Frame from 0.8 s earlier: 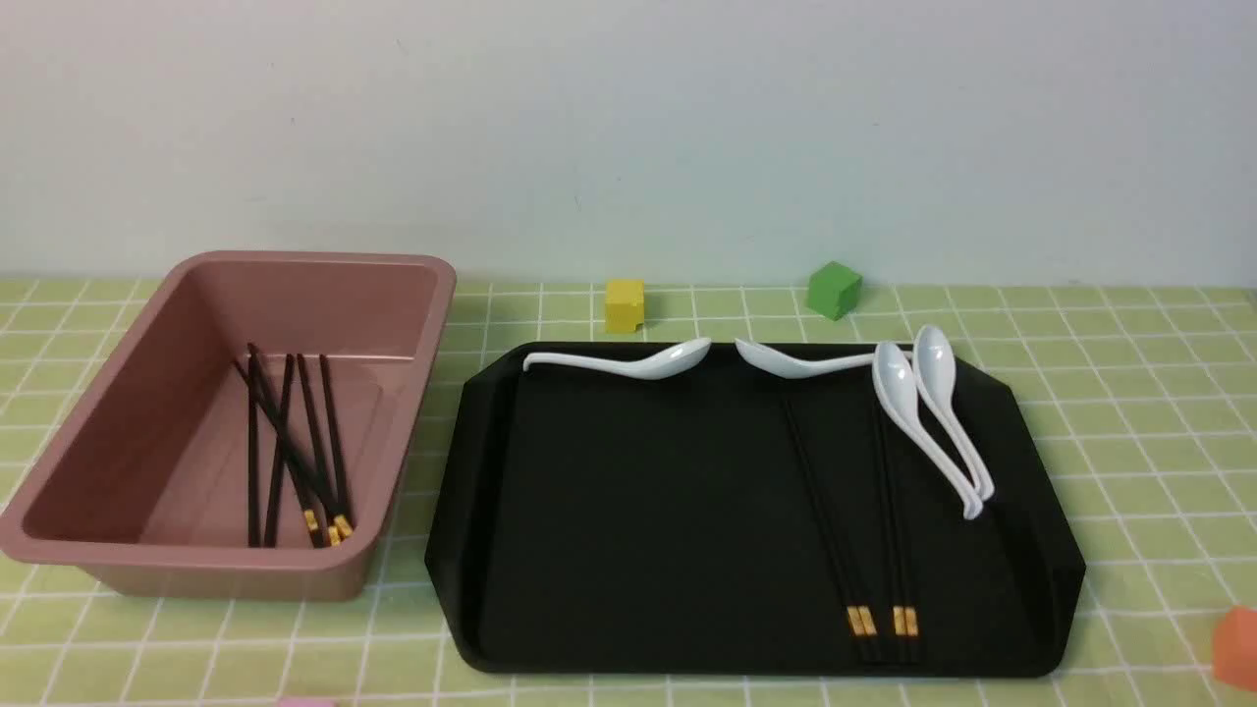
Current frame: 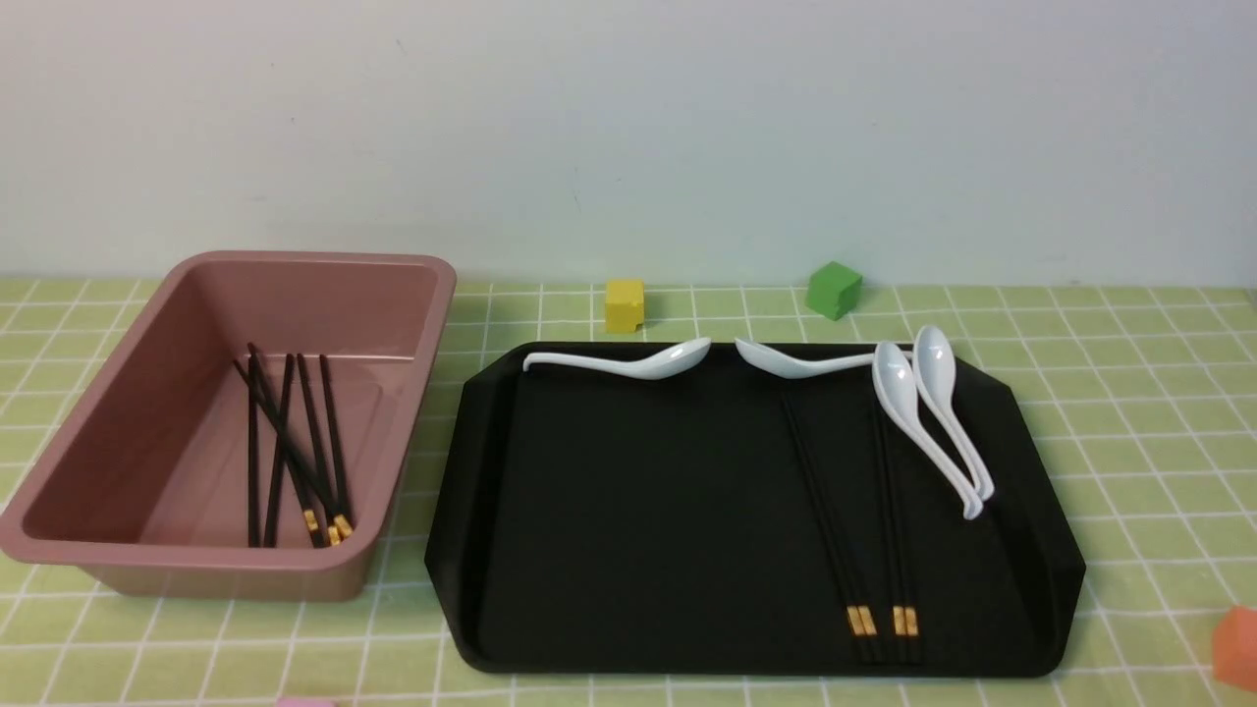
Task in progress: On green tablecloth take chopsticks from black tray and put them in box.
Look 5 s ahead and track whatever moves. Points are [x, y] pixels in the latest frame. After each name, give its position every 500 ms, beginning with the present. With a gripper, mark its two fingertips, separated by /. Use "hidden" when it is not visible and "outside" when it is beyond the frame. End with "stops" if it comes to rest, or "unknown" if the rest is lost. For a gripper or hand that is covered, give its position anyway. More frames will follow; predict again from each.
pair of black gold-banded chopsticks: [827, 522] [827, 522] [827, 522] [827, 522] [827, 522] [827, 522] [823, 513] [755, 464] [484, 418] [284, 416] [303, 451]
robot's right gripper: outside outside outside outside [987, 617]/[1025, 612] [811, 545]/[868, 533] [822, 587]/[854, 579] [780, 488]/[802, 487] [297, 388]/[319, 387] [273, 440]/[312, 431] [465, 121]/[483, 119]

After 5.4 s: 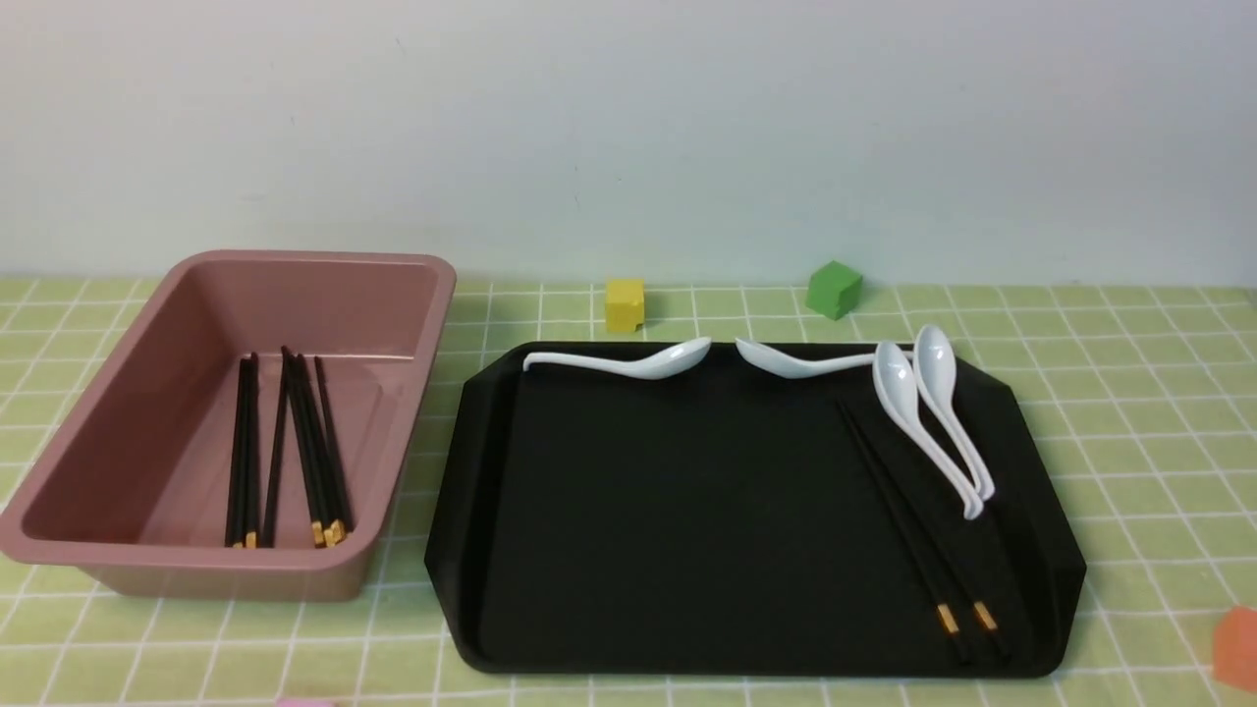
robot's right gripper: outside [1246, 521]/[1249, 519] [1128, 576]/[1133, 573] [1126, 576]/[1135, 570] outside outside outside outside stops

